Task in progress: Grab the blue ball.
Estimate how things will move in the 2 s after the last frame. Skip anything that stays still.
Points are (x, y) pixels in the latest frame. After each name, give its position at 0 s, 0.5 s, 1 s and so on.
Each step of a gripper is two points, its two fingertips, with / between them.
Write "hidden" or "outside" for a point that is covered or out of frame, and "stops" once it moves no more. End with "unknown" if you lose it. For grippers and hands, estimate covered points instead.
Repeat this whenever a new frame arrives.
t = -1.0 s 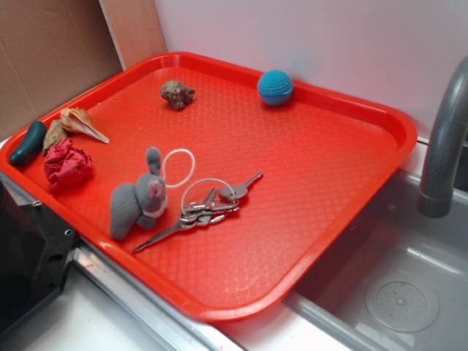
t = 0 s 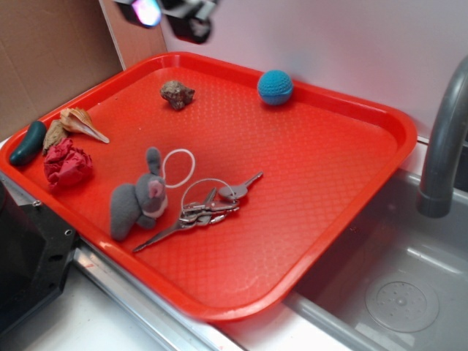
blue crocheted ball: (275, 88) (275, 88) hidden (274, 87) (237, 58)
robot's right gripper: (149, 26)/(189, 35) (213, 52)/(253, 66) (240, 80)/(278, 95) (260, 95)/(289, 107) (242, 69)/(262, 76)

